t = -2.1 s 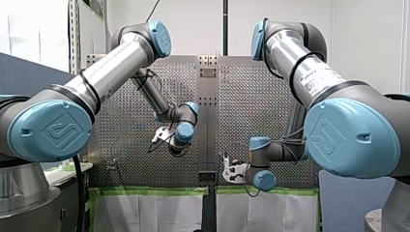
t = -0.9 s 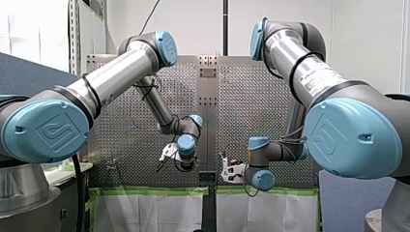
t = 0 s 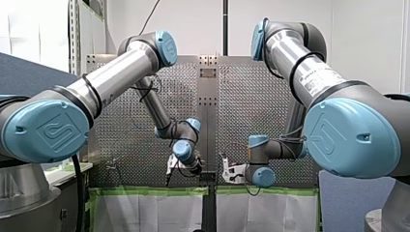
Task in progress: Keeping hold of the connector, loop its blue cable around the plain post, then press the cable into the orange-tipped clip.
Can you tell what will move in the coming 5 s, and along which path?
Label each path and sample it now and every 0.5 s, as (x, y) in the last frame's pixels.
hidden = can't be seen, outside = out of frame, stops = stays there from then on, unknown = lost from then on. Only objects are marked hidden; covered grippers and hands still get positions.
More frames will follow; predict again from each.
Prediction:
blue cable with connector: (179, 151) (179, 151) (180, 151) (183, 150) (184, 150) (184, 150) (185, 150) (186, 151) (187, 151) stops
robot's left gripper: (199, 171) (202, 170) (199, 169) (201, 165) (202, 164) (201, 163) (203, 163) (205, 167) (209, 165) (210, 165) (212, 162)
robot's right gripper: (237, 169) (237, 169) (240, 170) (246, 169) (248, 168) (249, 168) (251, 167) (254, 167) (259, 167) (263, 168) (266, 167)

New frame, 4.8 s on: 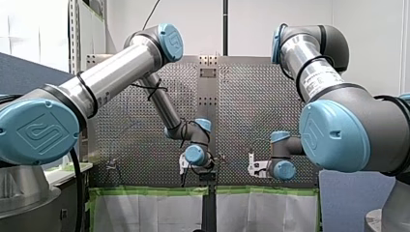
robot's left gripper: (211, 163) (210, 169) (210, 164) (212, 155) (211, 152) (210, 152) (207, 154) (208, 149) (212, 148) (218, 163) (218, 161)
robot's right gripper: (265, 167) (266, 167) (266, 164) (264, 160) (263, 155) (262, 154) (261, 154) (261, 155) stops

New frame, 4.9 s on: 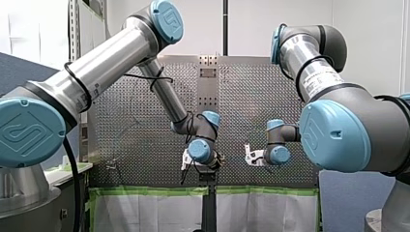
robot's left gripper: (217, 164) (217, 164) (220, 160) (220, 160) (216, 163) (214, 161) (212, 162) (211, 161) (209, 161) (205, 167) (203, 165)
robot's right gripper: (260, 158) (260, 158) (260, 158) (260, 158) (259, 161) (255, 169) (251, 172) (251, 169) (248, 168) (245, 167) (242, 166)

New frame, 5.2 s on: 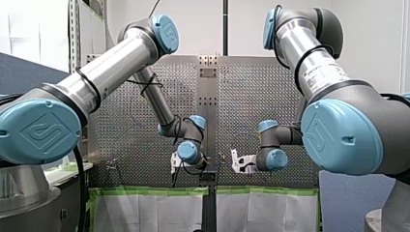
robot's right gripper: (242, 166) (241, 166) (241, 166) (243, 166) (243, 166) (246, 166) (247, 166) (248, 164) (249, 162) (251, 167) (256, 164)

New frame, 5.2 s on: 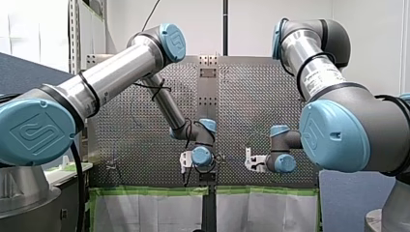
robot's left gripper: (210, 160) (213, 163) (213, 159) (212, 159) (211, 157) (209, 153) (208, 149) (207, 150) (208, 154) (210, 158) (211, 158)
robot's right gripper: (257, 163) (260, 162) (263, 160) (265, 159) (266, 163) (266, 158) (265, 152) stops

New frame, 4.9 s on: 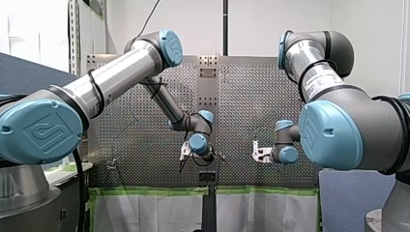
robot's left gripper: (211, 157) (216, 161) (219, 162) (219, 156) (213, 158) (213, 158) (210, 153) (205, 140) (202, 129) (196, 124) (191, 116)

